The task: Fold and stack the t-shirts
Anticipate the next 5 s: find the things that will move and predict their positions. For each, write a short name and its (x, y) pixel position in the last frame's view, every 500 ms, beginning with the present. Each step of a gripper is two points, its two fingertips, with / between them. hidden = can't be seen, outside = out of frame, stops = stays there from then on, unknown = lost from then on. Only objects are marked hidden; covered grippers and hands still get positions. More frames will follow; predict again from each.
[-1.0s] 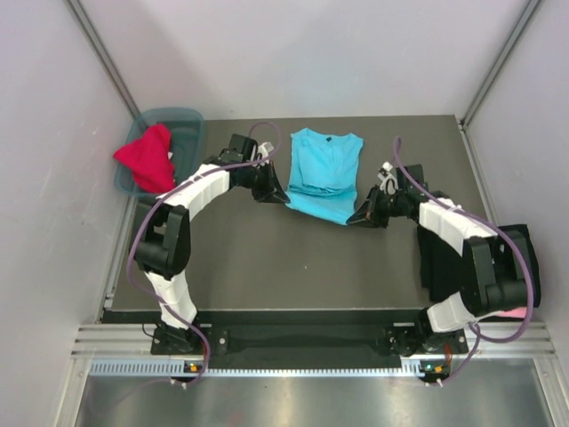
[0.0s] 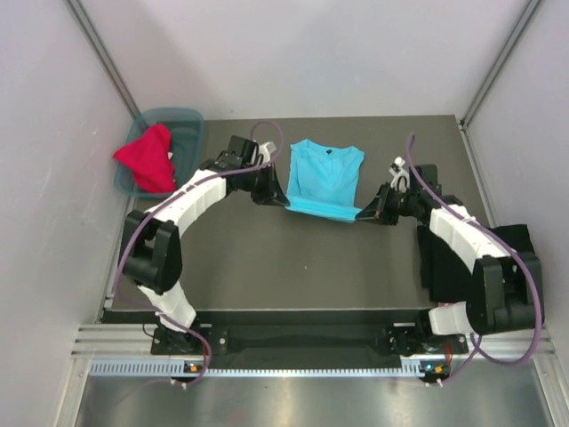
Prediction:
turquoise t-shirt: (325, 180) (324, 175) (324, 169) (325, 169) (325, 169) (324, 169) (324, 168) (324, 171) (334, 190) (362, 225) (393, 261)
robot's left gripper: (288, 204)/(288, 204) (294, 164)/(294, 164) (297, 145)/(297, 145) (274, 134)/(293, 135) (289, 142)/(301, 143) (302, 176)/(311, 175) (301, 190)/(309, 189) (301, 190)/(311, 189) (277, 156)/(289, 158) (259, 156)/(269, 156) (262, 164)/(272, 165)
robot's right gripper: (358, 217)/(358, 217) (357, 169)/(357, 169) (357, 152)/(358, 152) (360, 141)/(370, 145) (359, 165)/(372, 170) (354, 166)/(364, 175) (339, 163)/(348, 172) (342, 171)/(342, 171) (354, 193)/(354, 193) (382, 215)/(382, 215) (408, 248)/(408, 247)

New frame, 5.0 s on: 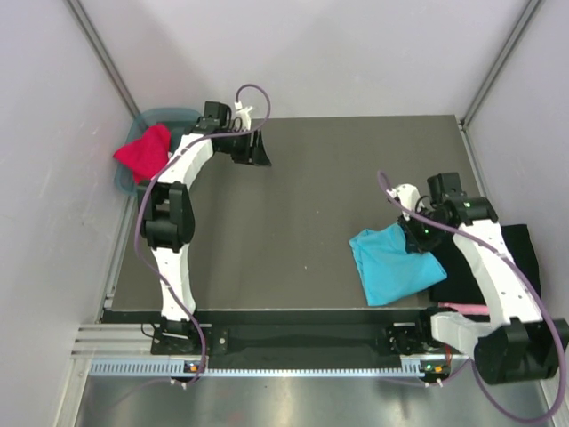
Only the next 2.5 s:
turquoise t-shirt: (396, 264) (429, 271) (456, 260) (467, 260) (470, 260) (475, 261)
robot's left gripper: (262, 164)/(272, 165) (276, 171)/(286, 174) (287, 177)/(298, 180) (290, 178)/(301, 182) (297, 182)/(308, 188) (289, 177)/(302, 184)
robot's right gripper: (410, 249)/(410, 248) (439, 256)/(439, 255) (476, 242)/(476, 242) (505, 253)/(505, 253) (507, 250)/(508, 250) (510, 232)/(539, 227)

